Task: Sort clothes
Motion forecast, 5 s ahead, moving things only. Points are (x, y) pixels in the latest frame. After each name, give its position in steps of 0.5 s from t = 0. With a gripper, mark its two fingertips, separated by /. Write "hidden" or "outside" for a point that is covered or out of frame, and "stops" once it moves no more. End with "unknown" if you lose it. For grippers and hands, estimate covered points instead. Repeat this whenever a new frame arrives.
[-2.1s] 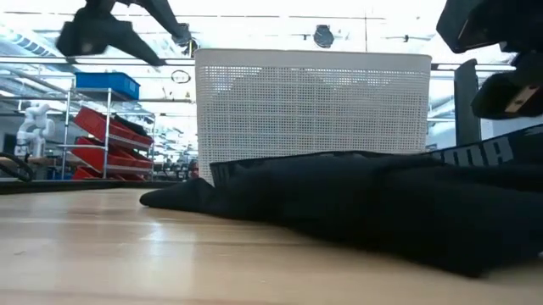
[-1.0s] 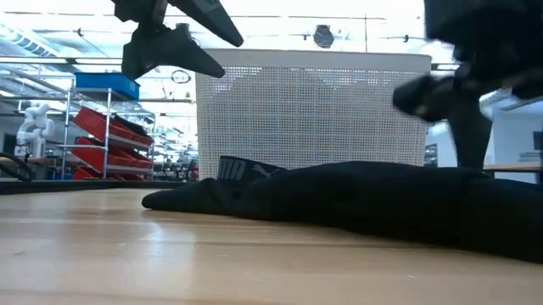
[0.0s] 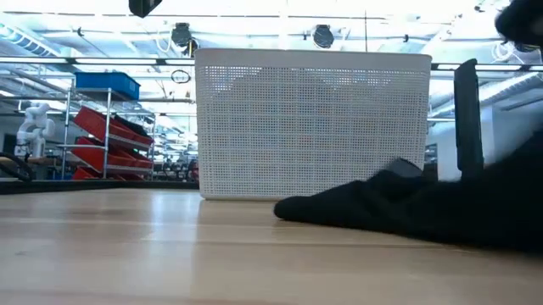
black boxer briefs: (467, 202) (454, 161) (441, 182) (441, 182) (439, 184) (437, 187) (444, 178) (451, 169) (423, 71) (357, 4) hidden
robot's left gripper: outside outside outside outside outside outside outside outside outside (220, 1)/outside (220, 1)/outside
robot's right gripper: outside (412, 83)/(412, 83) (362, 181)/(361, 181) (340, 86)/(332, 106) (389, 118)/(356, 131) (441, 188)/(371, 189) (452, 253)/(395, 235) (433, 216)/(427, 215) (420, 85)/(415, 88) outside (302, 11)/(303, 13)

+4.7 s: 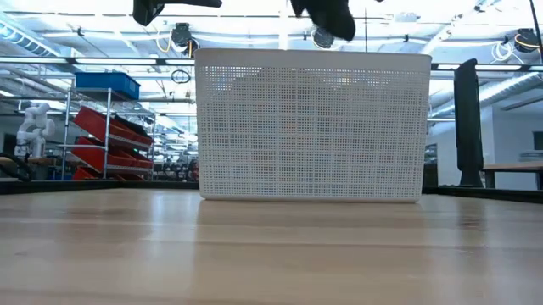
robot's left gripper: (220, 1)/outside (220, 2)/outside (220, 3)/outside (220, 2)/outside (220, 2)/outside (220, 3)/outside (236, 5)/outside outside outside (142, 49)/(147, 30) (156, 52)/(155, 27)
robot's right gripper: outside (286, 39)/(287, 41) (284, 119)/(286, 120) (284, 117)/(291, 119) (286, 77)/(296, 84) (308, 45)/(317, 55) outside/(343, 14) outside outside/(420, 13) (436, 16)/(430, 41) (431, 30)/(423, 57)

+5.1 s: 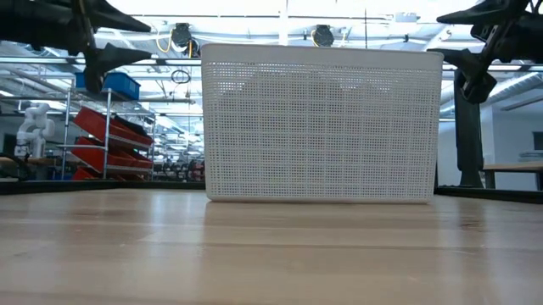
robot's left gripper: (154, 53)/(152, 28) (141, 61)/(138, 36) (141, 73)/(133, 48) (141, 72)/(132, 55) (141, 71)/(130, 54) (140, 70)/(129, 53) (140, 70)/(129, 55) stops
robot's right gripper: (431, 29)/(422, 56) (433, 27)/(423, 54) (434, 32)/(424, 57) (463, 27)/(439, 51) (454, 1)/(432, 26) (459, 30)/(434, 54) (462, 65)/(438, 88) stops

